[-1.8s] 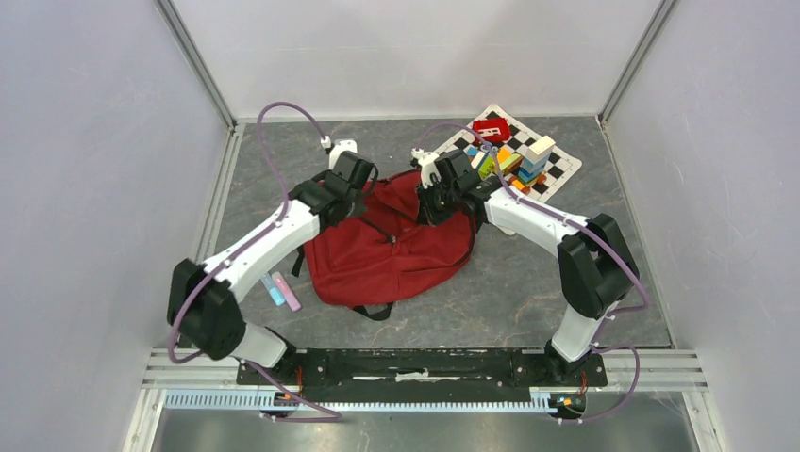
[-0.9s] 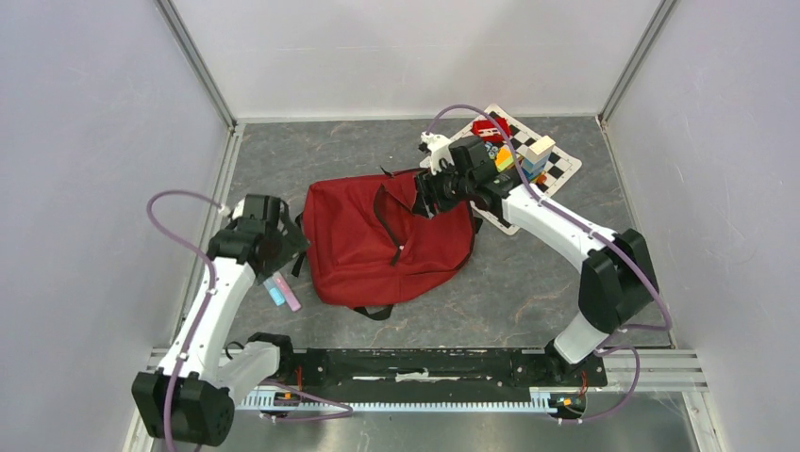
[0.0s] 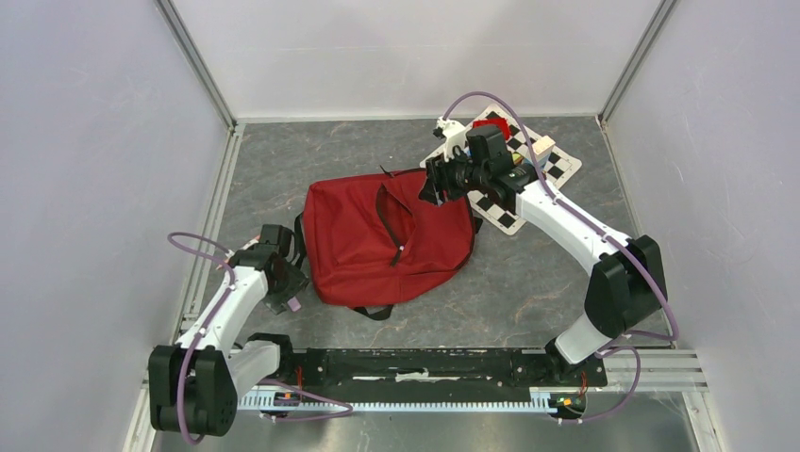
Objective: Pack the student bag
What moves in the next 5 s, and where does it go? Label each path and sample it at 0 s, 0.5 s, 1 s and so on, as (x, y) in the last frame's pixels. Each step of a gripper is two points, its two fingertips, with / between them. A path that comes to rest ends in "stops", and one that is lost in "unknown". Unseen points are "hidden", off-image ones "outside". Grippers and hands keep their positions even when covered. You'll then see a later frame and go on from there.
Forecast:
pink highlighter: (286, 291) (288, 292) (278, 198) (356, 186) (390, 182) (395, 194) (396, 214) (394, 223) stops
robot's left gripper: (285, 307)/(300, 290) (294, 305)/(298, 301) (295, 222)/(299, 218) (383, 204)/(388, 203) (395, 208)/(400, 207) (355, 218)/(388, 213) (280, 239)/(309, 218) (257, 278)/(282, 251) (242, 310)/(258, 277) (244, 319)/(254, 288) (244, 305)/(249, 290)
robot's right gripper: (421, 195)/(434, 186) (422, 193)/(436, 185) (415, 183)/(431, 175) (397, 163)/(409, 159) (385, 173)/(394, 169) (393, 182)/(393, 182) (385, 209)/(386, 208) (376, 204)/(390, 195) (386, 174)/(402, 163) stops

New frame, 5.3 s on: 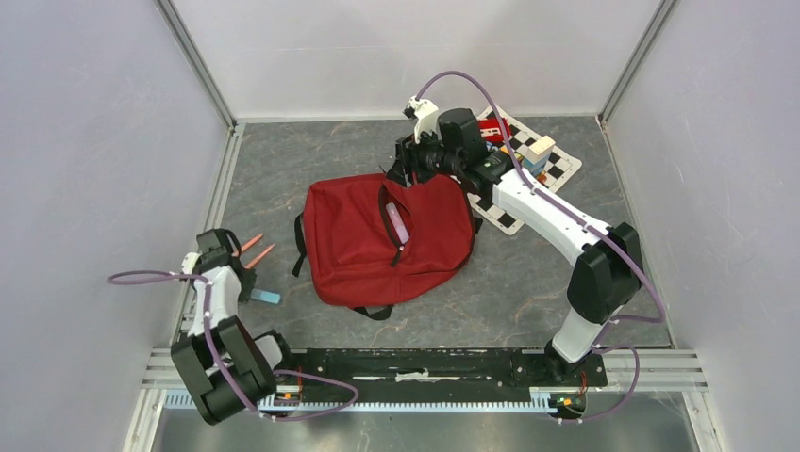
blue highlighter: (260, 295) (291, 251) (345, 213) (360, 197) (373, 197) (392, 206) (395, 216) (397, 223) stops
robot's left gripper: (246, 296)/(248, 289) (266, 255)/(269, 249) (342, 194)/(347, 189) (348, 186)/(353, 180) (327, 189)/(351, 164) (261, 226)/(290, 203) (250, 243)/(280, 222) (240, 259)/(274, 246) (242, 260)/(268, 257) (249, 261)/(267, 259) (265, 256)/(267, 256)
robot's right gripper: (388, 174)/(402, 165) (392, 169)/(407, 159) (361, 189)/(374, 175) (357, 199)/(367, 190) (371, 197)/(372, 196) (400, 212)/(401, 211) (399, 220)/(403, 218) (388, 219)/(401, 212) (400, 194)/(414, 188) (406, 186)/(419, 181) (407, 189)/(421, 185)

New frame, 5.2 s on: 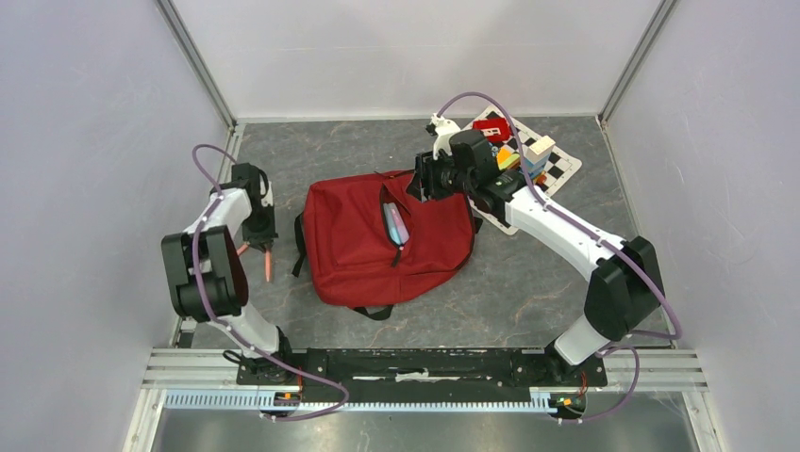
orange pen: (268, 257) (319, 224) (382, 227) (393, 211) (400, 218) stops
orange pen: (241, 250) hidden hidden hidden hidden hidden (241, 250) (241, 250) (246, 250) (253, 248) (295, 226)
robot's left gripper: (267, 250)/(269, 250) (319, 221)/(320, 220) (386, 221)/(388, 220) (390, 203)/(391, 202) (381, 217)/(401, 208) (275, 204)/(307, 191) (214, 250)/(247, 242) (226, 249)/(257, 245) (244, 244)/(252, 243) (250, 243)/(250, 243) (269, 207)/(269, 207)
robot's right gripper: (408, 189)/(421, 184) (408, 188)/(424, 181) (417, 192)/(434, 185) (419, 191)/(436, 183) (419, 191)/(436, 183) (419, 191)/(437, 183) (417, 195)/(435, 188) (416, 197)/(433, 190) (417, 197)/(433, 191) (418, 197)/(435, 190) (422, 194)/(439, 187)

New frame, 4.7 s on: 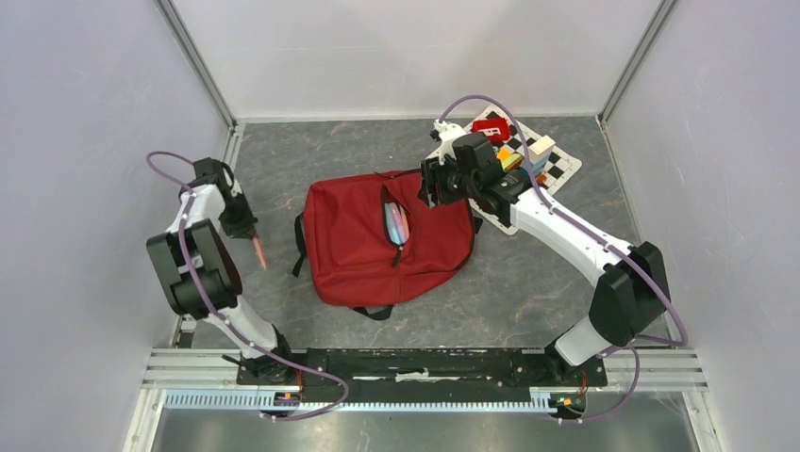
orange pen: (256, 245) (333, 208) (384, 208) (390, 212) (394, 214) (395, 217) (396, 219) (397, 221) (398, 221) (398, 221) hidden
robot's left gripper: (255, 236)/(255, 236) (330, 194)/(330, 194) (392, 201)/(392, 201) (391, 200)/(391, 200) (393, 207)/(393, 207) (383, 208)/(402, 199) (359, 215)/(389, 216) (348, 241)/(378, 240) (348, 243)/(378, 242) (348, 242)/(379, 242) (350, 241)/(379, 249)
robot's right gripper: (419, 195)/(437, 188) (424, 196)/(441, 189) (429, 198)/(447, 191) (429, 198)/(447, 190) (429, 198)/(447, 190) (428, 199)/(446, 190) (416, 258)/(423, 234) (394, 288)/(394, 263) (393, 276)/(394, 257) (393, 256)/(393, 256) (398, 234)/(398, 234)

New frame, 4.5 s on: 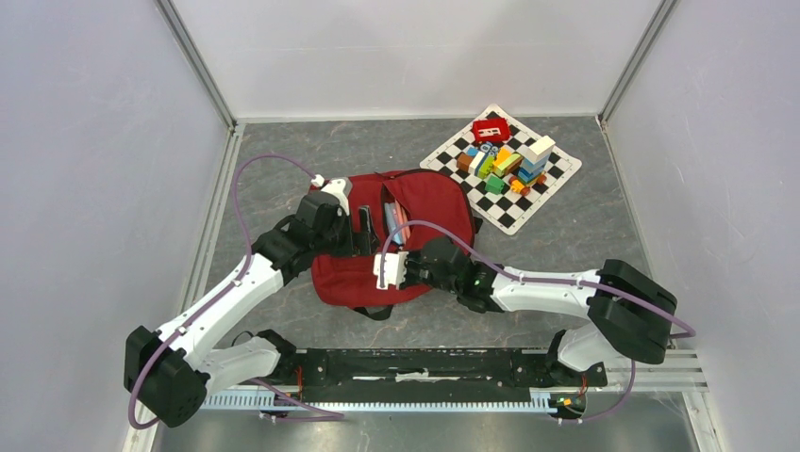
robot's left gripper: (348, 242)/(379, 242) (351, 241)/(379, 249) (371, 237)/(393, 252) (380, 246)/(382, 248) (363, 242)/(385, 251) (368, 217)/(394, 221) (375, 224)/(397, 226) (388, 235)/(388, 235) (384, 242)/(384, 242) (381, 256)/(381, 256) (372, 230)/(401, 233)
robot's right gripper: (393, 256)/(393, 256) (399, 234)/(399, 234) (394, 225)/(394, 225) (391, 218)/(391, 218) (382, 209)/(382, 209) (384, 205)/(384, 205) (386, 205)/(386, 205) (389, 209)/(389, 209) (389, 207)/(389, 207) (402, 178)/(402, 178) (410, 188)/(425, 177)

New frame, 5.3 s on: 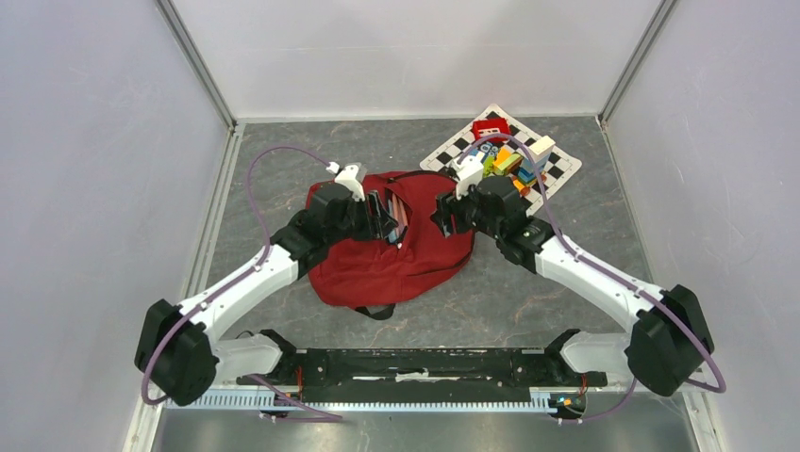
robot's left gripper: (382, 223)/(398, 223) (403, 230)/(408, 230) (405, 230)/(407, 230) (394, 235)/(399, 234) (402, 238)/(406, 237) (407, 233)/(407, 233) (408, 231)/(408, 231) (407, 220)/(407, 220) (397, 193)/(397, 193) (386, 176)/(386, 176) (383, 173)/(387, 172)
robot's right gripper: (431, 216)/(449, 204) (427, 222)/(443, 210) (421, 230)/(435, 218) (418, 234)/(431, 222) (414, 238)/(427, 226) (400, 254)/(415, 237) (399, 249)/(413, 235) (407, 246)/(407, 246) (409, 256)/(409, 256) (410, 256)/(410, 256) (410, 254)/(412, 250)

